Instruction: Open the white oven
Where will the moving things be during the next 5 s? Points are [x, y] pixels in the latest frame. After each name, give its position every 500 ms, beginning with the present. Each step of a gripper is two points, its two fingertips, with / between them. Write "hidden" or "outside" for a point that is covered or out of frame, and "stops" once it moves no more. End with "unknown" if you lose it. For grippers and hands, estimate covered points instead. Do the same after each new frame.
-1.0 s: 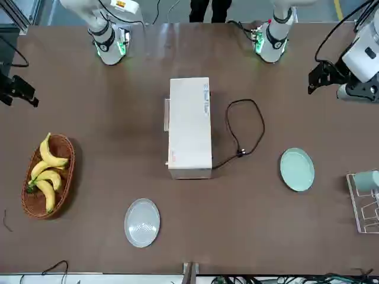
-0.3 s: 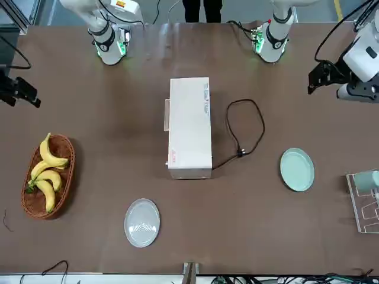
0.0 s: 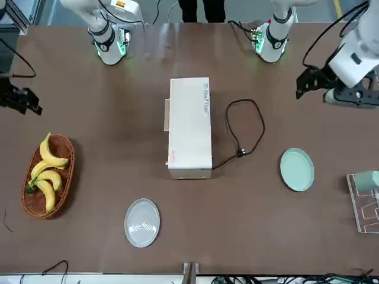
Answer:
white oven door: [168, 120] [168, 120] [168, 120] [168, 120] [168, 120] [168, 120] [168, 120] [168, 120] [166, 121] [160, 124] [158, 129]
left gripper: [41, 114]/[24, 113] [75, 129]/[72, 126] [128, 128]/[127, 124] [154, 123]/[154, 119] [164, 120]/[164, 116] [167, 120]/[166, 115] [167, 120]/[167, 115] [168, 120]/[167, 115] [162, 121]/[161, 117] [150, 125]/[150, 122] [127, 135]/[125, 132]
right gripper: [297, 99]/[300, 93] [272, 111]/[273, 106] [246, 117]/[245, 111] [215, 116]/[214, 111] [199, 123]/[199, 118] [196, 123]/[196, 119] stops

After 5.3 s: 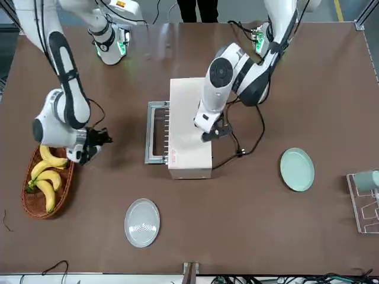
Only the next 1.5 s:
left gripper: [113, 141]/[111, 138] [88, 151]/[86, 146] [63, 147]/[56, 143] [44, 105]/[18, 103]
right gripper: [197, 126]/[197, 121] [225, 121]/[223, 116] [257, 115]/[255, 110] [298, 107]/[299, 101]

